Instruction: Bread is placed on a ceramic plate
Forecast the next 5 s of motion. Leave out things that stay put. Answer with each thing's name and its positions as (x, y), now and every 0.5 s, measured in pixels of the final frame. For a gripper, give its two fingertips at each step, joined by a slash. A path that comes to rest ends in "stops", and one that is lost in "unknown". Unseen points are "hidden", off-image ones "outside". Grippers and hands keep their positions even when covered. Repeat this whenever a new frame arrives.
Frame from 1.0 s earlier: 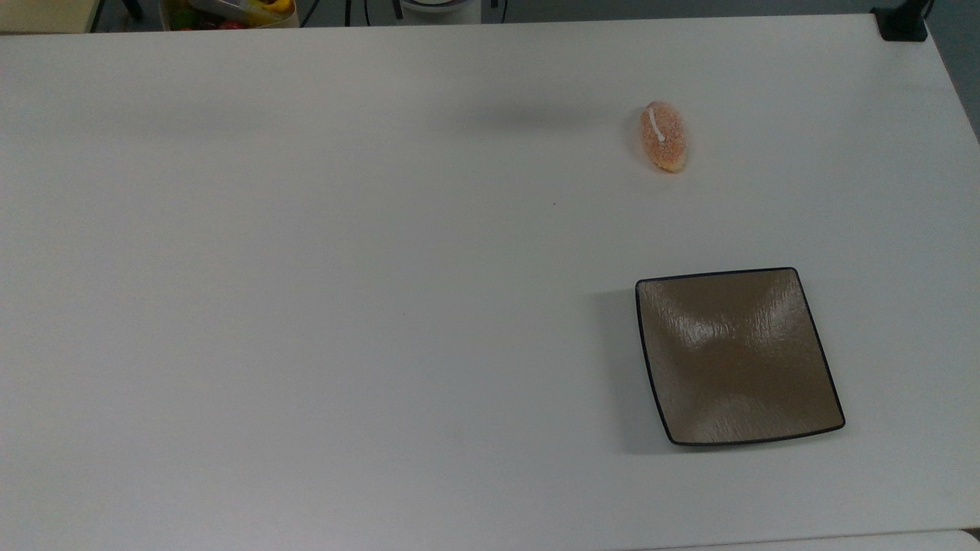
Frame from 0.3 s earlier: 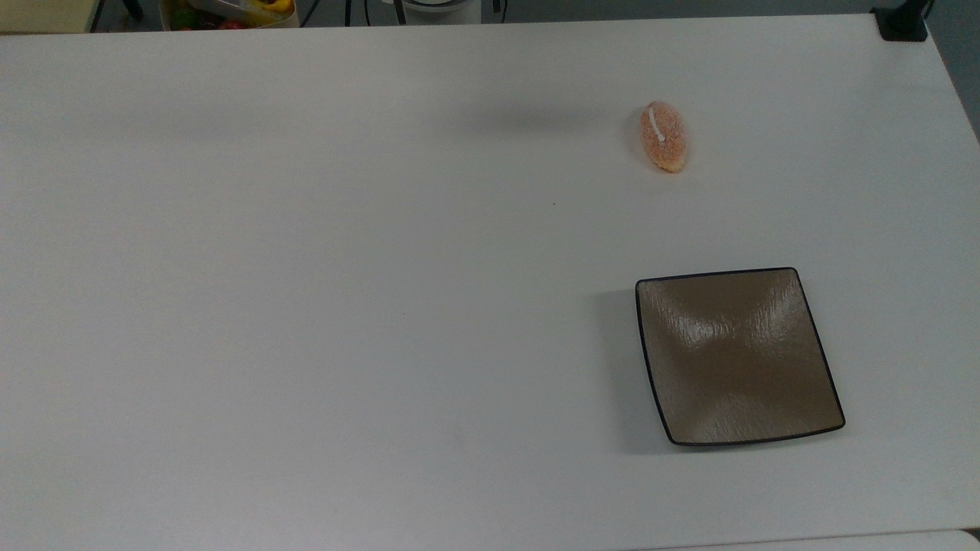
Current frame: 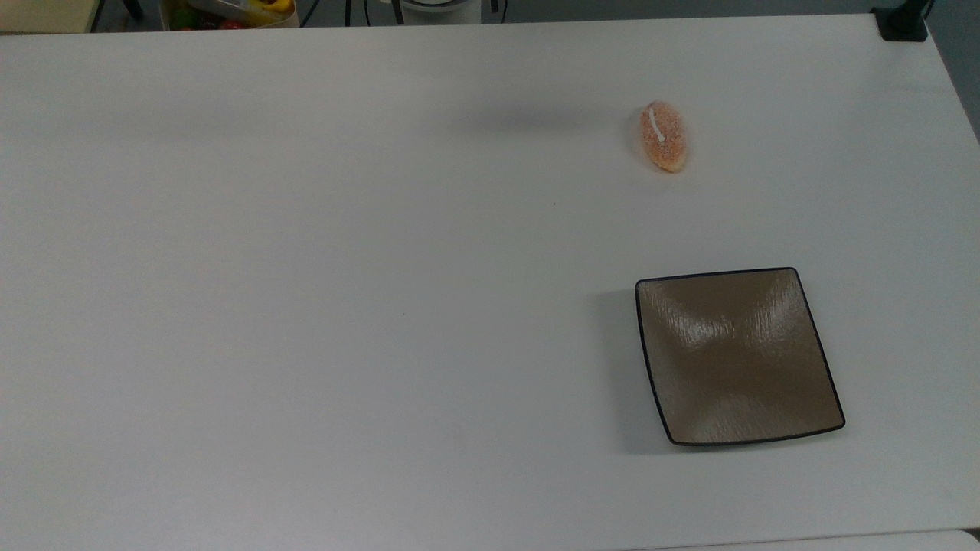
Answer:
oval bread roll: (663, 136) (663, 136) (663, 136) (663, 136) (663, 136) (663, 136) (663, 136) (662, 137) (665, 138) (668, 136) (663, 169)
gripper: (406, 20)/(491, 10) (441, 23)/(526, 9) (563, 6)/outside (613, 20)/outside (618, 81)/(678, 58) (632, 112)/(687, 92) (632, 133)/(685, 115) (634, 135)/(680, 119) (649, 133)/(665, 128) (653, 130)/(672, 124) (638, 147)/(661, 142)

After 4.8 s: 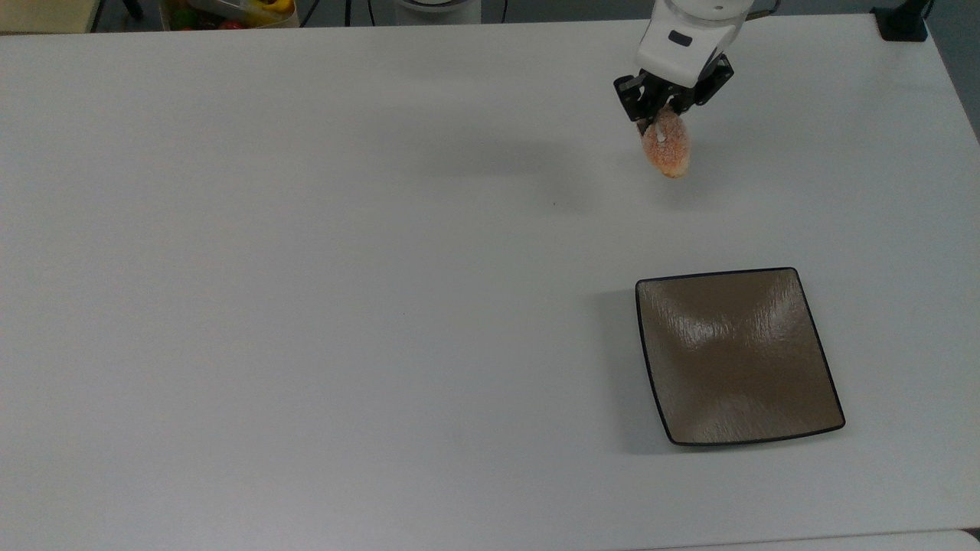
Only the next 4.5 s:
oval bread roll: (665, 141) (661, 218) (693, 289) (714, 327) (717, 342) (715, 350) stops
gripper: (645, 132)/(667, 127) (633, 205)/(658, 201) (675, 288)/(701, 282) (690, 328)/(721, 320) (683, 329)/(735, 315) (677, 323)/(749, 308) (632, 216)/(718, 210) (491, 0)/(583, 11) outside (382, 10)/(469, 12)

